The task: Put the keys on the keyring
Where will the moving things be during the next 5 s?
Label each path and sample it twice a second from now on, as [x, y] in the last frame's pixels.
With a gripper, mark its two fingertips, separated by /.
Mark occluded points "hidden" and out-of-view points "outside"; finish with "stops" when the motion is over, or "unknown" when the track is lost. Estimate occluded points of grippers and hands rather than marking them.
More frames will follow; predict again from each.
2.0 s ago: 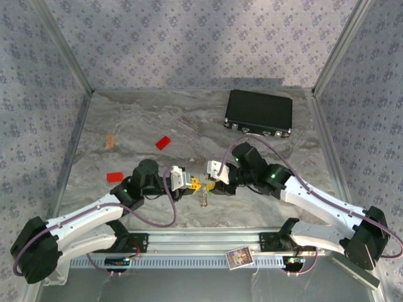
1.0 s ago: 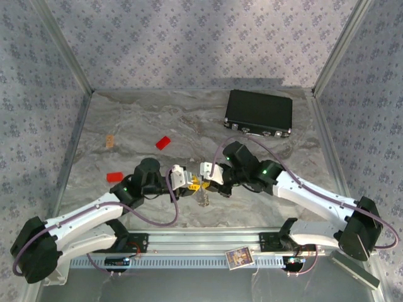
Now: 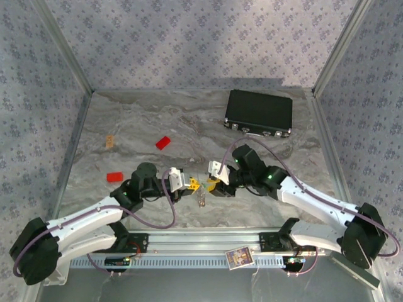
large metal keyring plate: [201, 191] [201, 190] [201, 190] [199, 191] [200, 189] [200, 189] [205, 189] [203, 185] [198, 180] [190, 176] [191, 174]
robot's left gripper: [199, 185]/[199, 185] [199, 185]/[199, 185] [199, 184]/[199, 185] [199, 183]/[199, 183] [199, 181]/[199, 181] [199, 182]/[199, 182] [200, 179]/[201, 181] [187, 161]/[194, 172] [144, 142]/[160, 149] [142, 143]/[158, 147] [140, 145]/[156, 147]
robot's right gripper: [207, 189]/[208, 182] [205, 187]/[205, 186] [204, 191]/[204, 184] [201, 193]/[202, 185] [202, 184]/[202, 184] [206, 183]/[206, 183] [208, 181]/[208, 181] [208, 175]/[208, 175] [179, 169]/[179, 169] [200, 164]/[200, 163] [216, 169]/[216, 168]

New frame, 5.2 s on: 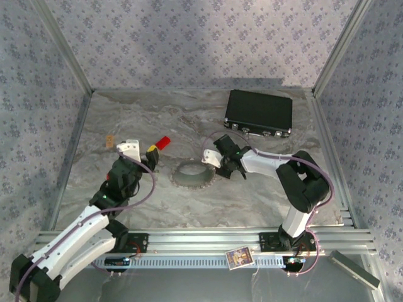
large metal keyring plate: [193, 174] [196, 173] [196, 173] [196, 173] [194, 173] [194, 173] [193, 173] [193, 174] [195, 176] [198, 179] [201, 181]
robot's left gripper: [137, 146]/[153, 146] [143, 151]/[159, 150] [154, 162]/[169, 160] [161, 167]/[176, 165] [163, 166]/[177, 165] [163, 165]/[178, 164] [163, 166]/[177, 164] stops
robot's right gripper: [220, 166]/[220, 166] [225, 158]/[229, 151] [212, 162]/[218, 160] [217, 175]/[222, 175] [215, 177]/[219, 177] [212, 180]/[218, 180] [212, 180]/[216, 180] [213, 179]/[214, 179] [221, 182]/[221, 182] [220, 186]/[221, 186] [219, 187]/[222, 186]

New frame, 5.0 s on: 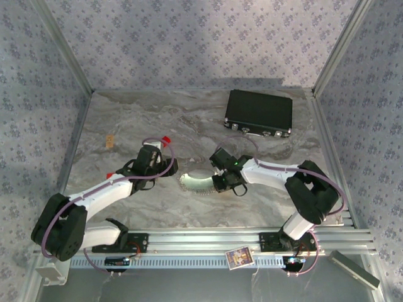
large metal keyring plate: [201, 181] [200, 181] [200, 181] [200, 181] [200, 181] [200, 181] [200, 181] [201, 179] [200, 172] [201, 173] [198, 179]
robot's left gripper: [160, 165]/[174, 163] [159, 165]/[174, 163] [159, 165]/[174, 163] [159, 165]/[174, 163] [159, 165]/[174, 163] [159, 165]/[174, 163] [159, 165]/[174, 163] [158, 162]/[173, 161] [159, 149]/[172, 153] [180, 158]/[186, 166] [194, 172]/[196, 177]
robot's right gripper: [219, 187]/[222, 186] [219, 185]/[222, 184] [219, 182]/[222, 182] [219, 182]/[221, 181] [220, 183]/[221, 183] [220, 184]/[222, 183] [219, 185]/[221, 184] [220, 182]/[221, 182] [211, 161]/[211, 161] [200, 165]/[200, 165] [199, 174]/[199, 173]

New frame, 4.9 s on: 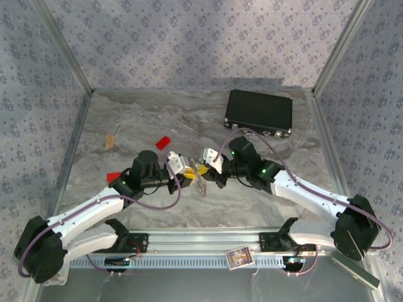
large metal keyring plate: [199, 177] [196, 186] [197, 186] [198, 187] [199, 188] [200, 189] [199, 191] stops
key with green tag: [200, 163] [197, 167] [195, 170] [195, 172] [195, 173] [195, 175] [199, 177] [199, 177] [197, 177] stops
robot's left gripper: [194, 172]/[196, 176] [196, 176]/[197, 179] [196, 180]/[196, 180] [197, 180]/[197, 180] stops
robot's right gripper: [198, 172]/[198, 172] [197, 176]/[197, 175] [195, 180]/[196, 175] [203, 181]/[203, 174] [201, 183]/[201, 179] [200, 183]/[200, 182] [200, 182]/[200, 182] [199, 183]/[199, 183] [201, 185]/[201, 179] [201, 184]/[201, 179] [198, 182]/[198, 182]

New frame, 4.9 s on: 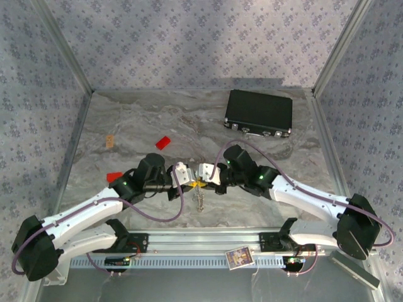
large metal keyring plate: [199, 192] [201, 192] [201, 192] [204, 194] [204, 194] [201, 194] [200, 194] [200, 195] [198, 191] [193, 182] [172, 169]
robot's left gripper: [196, 183]/[196, 183] [195, 182]/[196, 186] [196, 181]/[197, 185] [195, 182]/[196, 184] [196, 184]/[197, 186] [196, 185]/[196, 185] [196, 186]/[196, 186] [197, 183]/[197, 186] [196, 183]/[196, 183] [189, 170]/[189, 170] [171, 159]/[171, 159]
robot's right gripper: [198, 183]/[198, 180] [198, 182]/[198, 182] [198, 183]/[198, 183] [199, 184]/[199, 184] [198, 185]/[198, 185] [203, 187]/[203, 181] [201, 185]/[201, 181] [199, 185]/[199, 185] [201, 184]/[202, 178] [208, 169]/[211, 163] [200, 167]/[204, 163]

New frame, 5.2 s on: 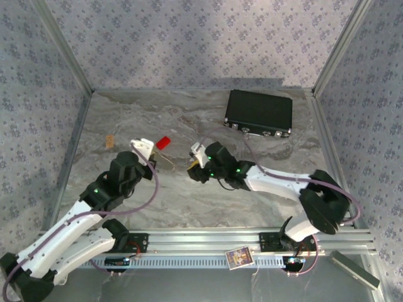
large metal keyring plate: [160, 164] [122, 164] [123, 162] [124, 162] [124, 162] [125, 163] [126, 163] [127, 163] [128, 163] [129, 164] [151, 166]
key with red tag: [151, 172] [151, 172] [151, 172] [149, 173] [150, 173] [154, 176] [156, 177] [156, 177] [156, 177] [157, 177] [189, 186]
robot's left gripper: [151, 151]/[151, 151] [115, 149]/[115, 149] [112, 152]/[112, 152] [112, 152]/[112, 152] [113, 152]/[113, 152] [115, 153]/[115, 153] [118, 153]/[118, 153] [119, 152]/[119, 152] [120, 152]/[120, 152] [120, 153]/[120, 153] [146, 155]/[146, 155]
robot's right gripper: [189, 170]/[192, 166] [164, 172]/[168, 168] [155, 172]/[159, 168] [155, 171]/[156, 170] [156, 171]/[156, 171] [164, 177]/[164, 177] [162, 177]/[165, 174] [161, 174]/[162, 173] [161, 175]/[162, 173] [163, 175]/[163, 175] [193, 182]/[193, 182]

